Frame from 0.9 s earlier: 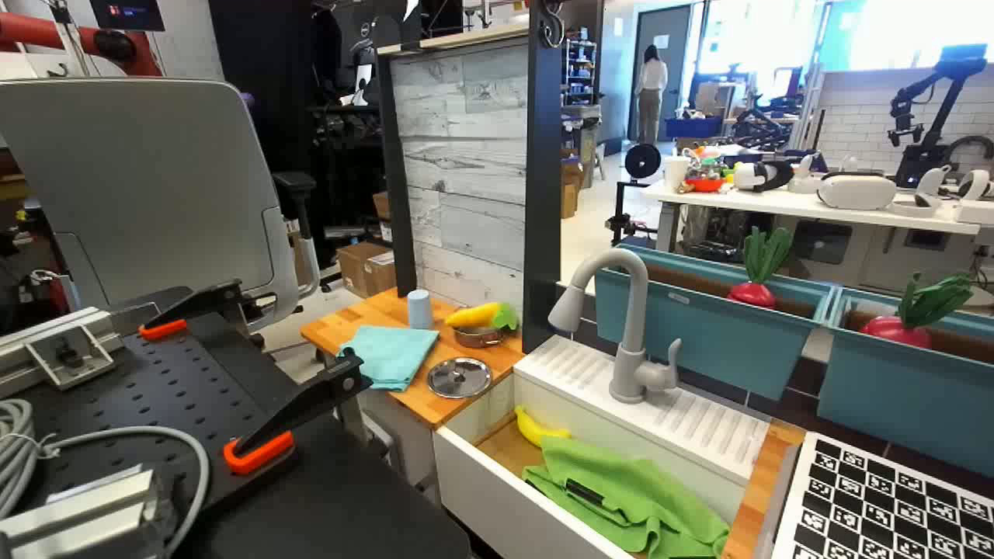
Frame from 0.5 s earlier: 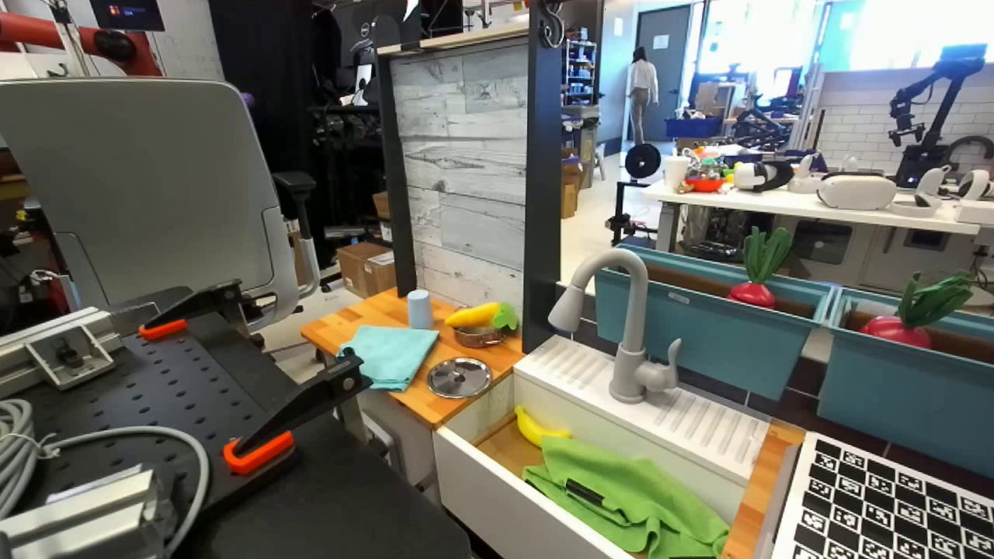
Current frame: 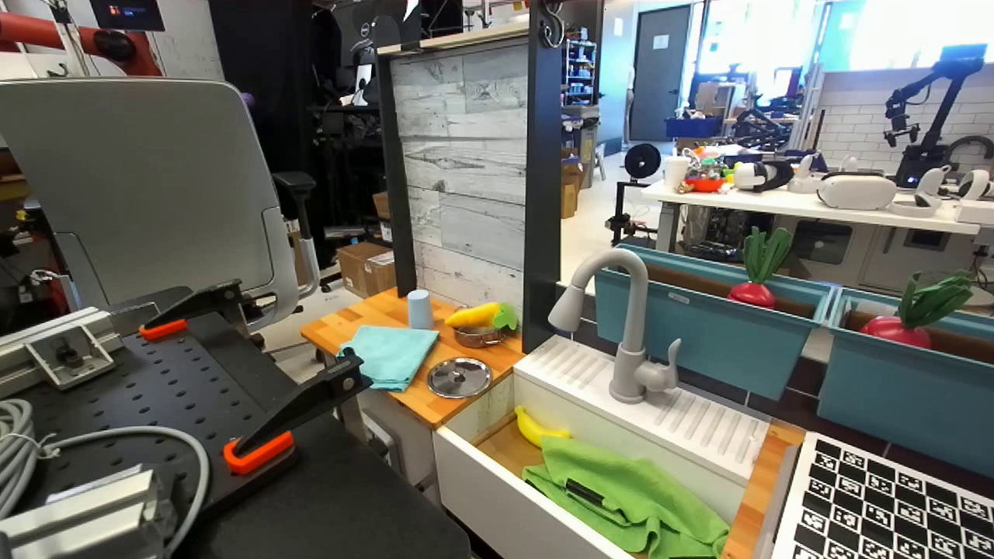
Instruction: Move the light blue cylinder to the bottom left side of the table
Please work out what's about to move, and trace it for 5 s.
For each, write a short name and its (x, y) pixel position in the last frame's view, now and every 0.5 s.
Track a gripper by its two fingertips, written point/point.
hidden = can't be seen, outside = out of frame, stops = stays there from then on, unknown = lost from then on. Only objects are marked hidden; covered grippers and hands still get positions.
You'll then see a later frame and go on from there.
gripper: outside outside outside (186, 13)/(187, 52) (284, 121)/(268, 124) (347, 202)/(329, 185) (380, 264)/(366, 243) (400, 297)/(391, 277) (411, 312)/(407, 293) (416, 309)/(415, 296) (420, 306)/(419, 298)

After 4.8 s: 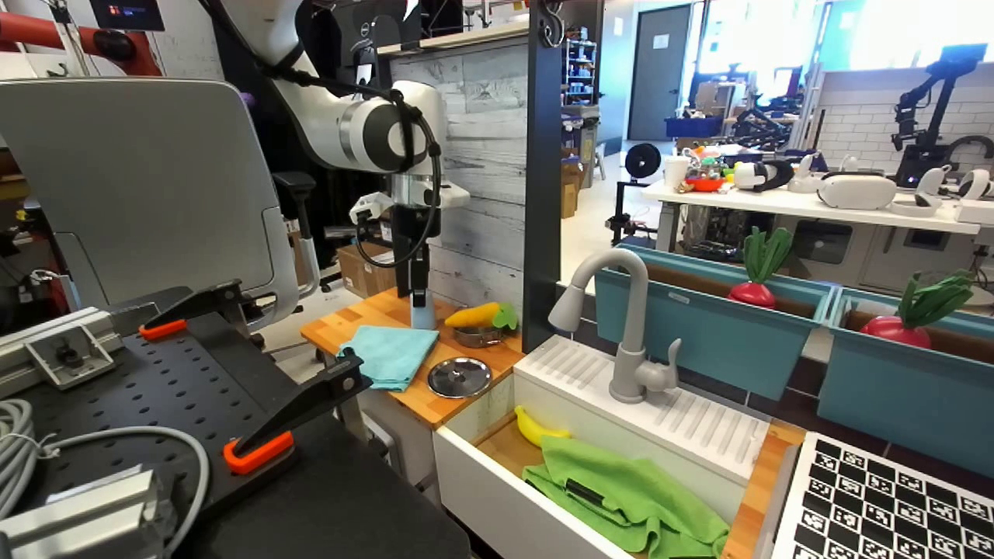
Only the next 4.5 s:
light blue cylinder cup: (422, 311) (409, 295) (396, 280) (378, 270) (353, 278) (342, 293) (337, 304) (334, 311) (341, 312) (343, 314)
gripper: (420, 306)/(419, 298) (418, 302)/(416, 295) (401, 273)/(397, 269) (376, 261)/(370, 259) (352, 269)/(342, 266) (343, 287)/(331, 283) (339, 299)/(326, 295) (335, 303)/(323, 299) (345, 305)/(333, 301) (353, 303)/(332, 296)

